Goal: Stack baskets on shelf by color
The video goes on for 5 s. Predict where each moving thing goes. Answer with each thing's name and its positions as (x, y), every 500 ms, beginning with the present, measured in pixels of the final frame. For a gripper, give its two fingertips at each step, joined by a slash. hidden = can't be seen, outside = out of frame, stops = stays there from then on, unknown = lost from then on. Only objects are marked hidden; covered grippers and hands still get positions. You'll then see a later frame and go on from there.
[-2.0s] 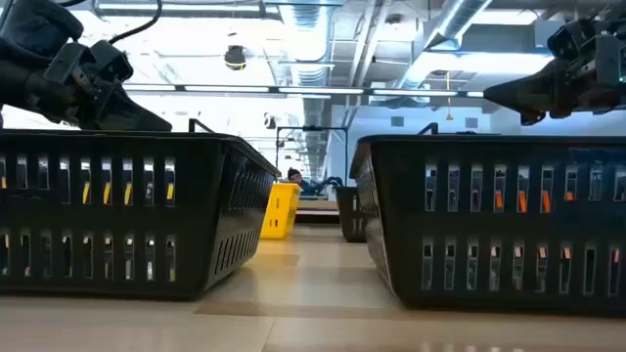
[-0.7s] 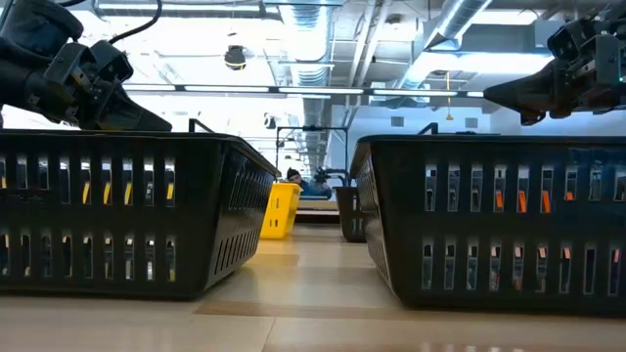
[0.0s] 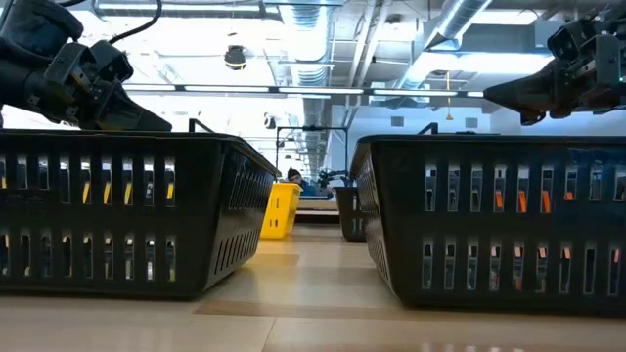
robot's left gripper: (169, 133)/(169, 133) (169, 133)/(169, 133) (173, 130)/(173, 130) (185, 69)/(185, 69) (179, 9)/(179, 9) (147, 72)/(147, 72) (93, 131)/(81, 132) (73, 174)/(53, 179) (92, 170)/(76, 179) (98, 181)/(85, 186) (98, 183)/(86, 186)
robot's right gripper: (485, 98)/(483, 100) (485, 98)/(483, 100) (485, 98)/(483, 100) (502, 14)/(498, 21) outside outside outside outside stops

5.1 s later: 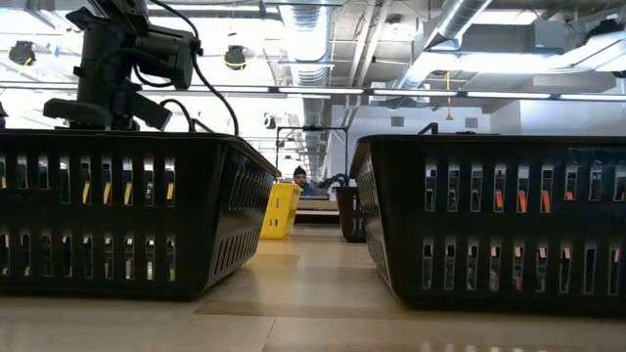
yellow basket: (134, 212) (134, 212) (134, 212) (136, 204) (152, 158) (170, 101) (188, 45) (276, 14) (291, 99) (283, 127) (284, 140)
yellow basket: (262, 210) (262, 210) (262, 189) stops
robot's left gripper: (98, 183)/(86, 186) (95, 187)/(83, 188) (71, 213)/(54, 218) (95, 210)/(95, 210) (82, 190)/(82, 190) (79, 174)/(79, 174) (154, 86)/(154, 86) (288, 3)/(288, 3) (285, 127)/(285, 127) (263, 143)/(263, 143) (270, 141)/(270, 141)

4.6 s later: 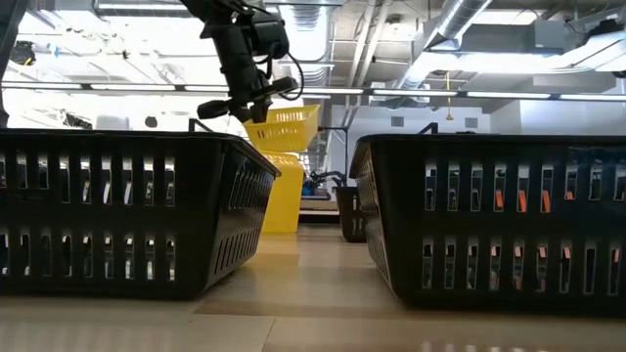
yellow basket: (282, 128) (285, 142) (288, 157) (291, 171) (294, 179) (298, 183) stops
robot's left gripper: (263, 143)/(263, 143) (274, 143)/(274, 143) (276, 181)/(276, 181) (268, 183)/(268, 183) (268, 183)/(271, 182) (294, 144)/(309, 135) (243, 109)/(254, 100) (233, 118)/(238, 109) (213, 144)/(218, 134) (231, 148)/(237, 137) (233, 148)/(240, 137)

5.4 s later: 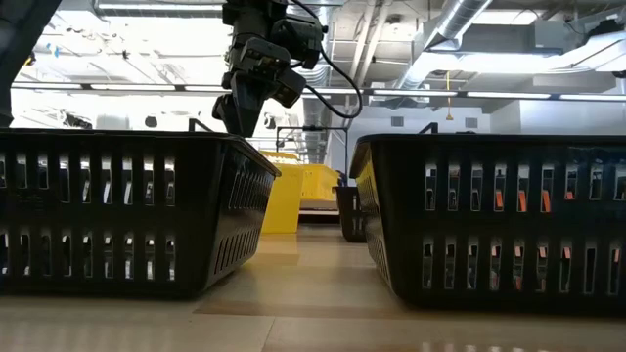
yellow basket: (264, 193) (262, 193) (248, 204) (246, 208) (246, 208) (246, 208) (253, 191) (284, 125) (305, 97) (293, 134) (295, 150)
robot's left gripper: (237, 149)/(245, 138) (222, 168)/(230, 158) (223, 163)/(224, 162) (226, 175)/(226, 174) (227, 188)/(221, 185) (217, 203)/(214, 203) (226, 191)/(226, 191) (283, 95)/(283, 95) (326, 76)/(326, 76) (309, 122)/(309, 122) (305, 136)/(305, 136)

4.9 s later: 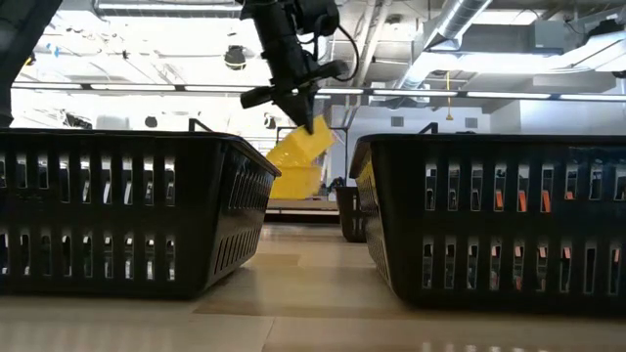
yellow basket: (297, 150) (284, 152) (275, 137) (275, 149) (276, 160) (276, 172) (279, 176) stops
robot's left gripper: (308, 135)/(308, 135) (291, 140)/(291, 140) (286, 125)/(286, 125) (283, 130)/(283, 130) (277, 140)/(277, 140) (279, 169)/(280, 169) (300, 141)/(311, 139) (295, 68)/(305, 65) outside outside outside

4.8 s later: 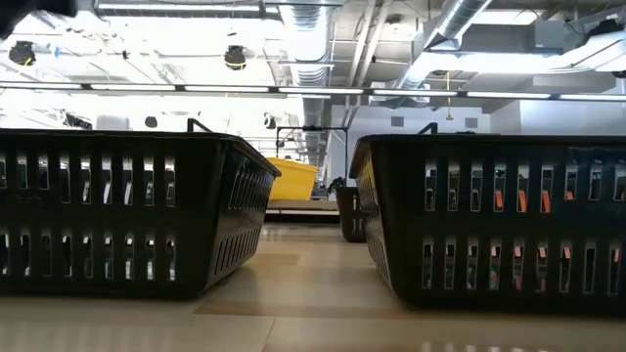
yellow basket: hidden hidden hidden hidden hidden hidden hidden (172, 90) (279, 26) (286, 103) (284, 131)
black slotted basket: (117, 213) (117, 213) (117, 213) (117, 213) (117, 213) (117, 213) (124, 213) (214, 215) (236, 215) stops
black slotted basket: (514, 223) (514, 223) (514, 223) (514, 223) (514, 223) (514, 223) (514, 223) (560, 222) (572, 222) stops
robot's left gripper: outside outside outside (13, 153)/outside outside outside outside (121, 122)/(121, 122) (259, 40)/(259, 40) (265, 112)/(265, 112) (262, 138)/(262, 138)

